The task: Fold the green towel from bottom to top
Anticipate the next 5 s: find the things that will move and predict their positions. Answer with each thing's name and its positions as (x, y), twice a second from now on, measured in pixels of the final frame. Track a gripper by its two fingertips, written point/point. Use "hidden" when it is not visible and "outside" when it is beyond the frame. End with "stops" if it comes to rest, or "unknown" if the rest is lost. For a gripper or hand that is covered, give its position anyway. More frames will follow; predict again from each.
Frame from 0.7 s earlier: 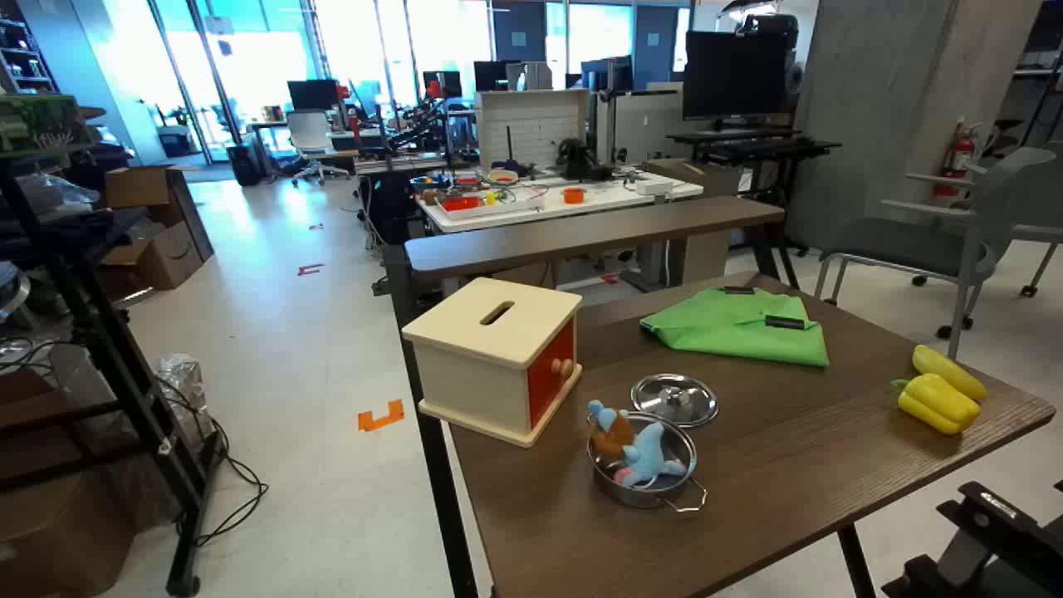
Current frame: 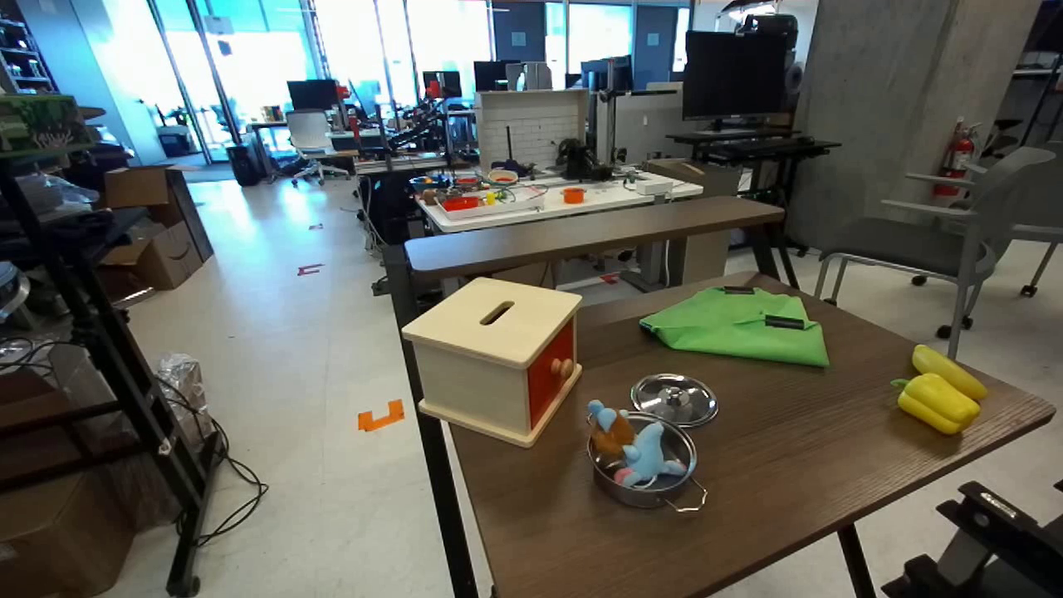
green towel: (739, 326) (739, 326) (739, 326) (739, 326) (740, 325) (743, 325) (745, 324) (742, 317) (737, 307) stops
gripper: outside/(1053, 55) (931, 223)/(869, 206) (878, 320)/(814, 301) (871, 345)/(806, 331) (866, 352)/(800, 342) (841, 359)/(807, 355) (823, 353)/(821, 353) (815, 339)/(813, 339) (800, 282)/(798, 282) (799, 271)/(797, 271) (787, 276)/(785, 275)

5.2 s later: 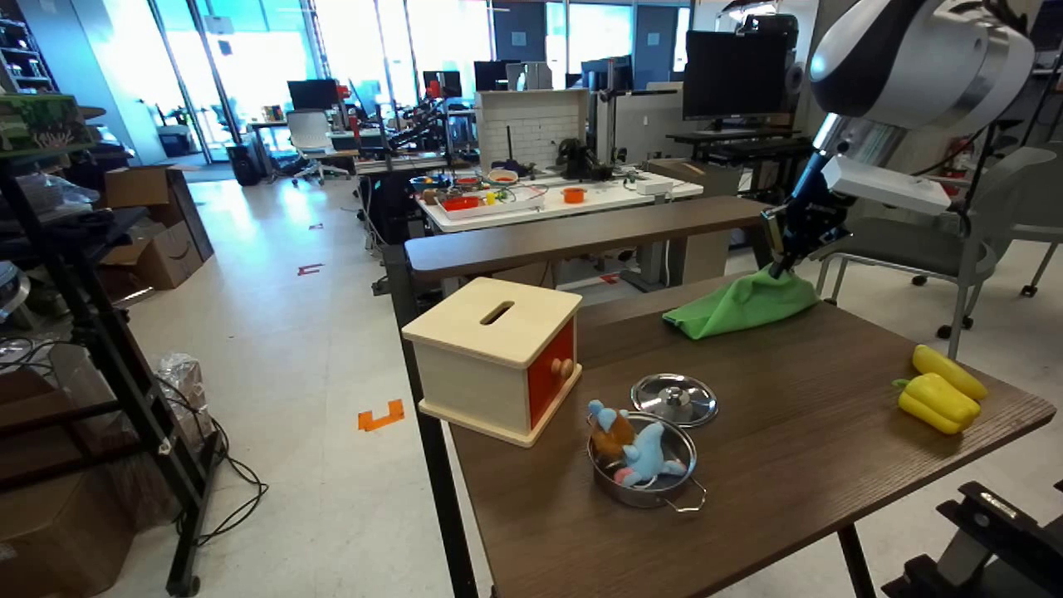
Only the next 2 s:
gripper: (777, 277)/(776, 277) (764, 294)/(763, 293) (766, 302)/(757, 300) (780, 299)/(743, 292) (786, 251)/(737, 242)

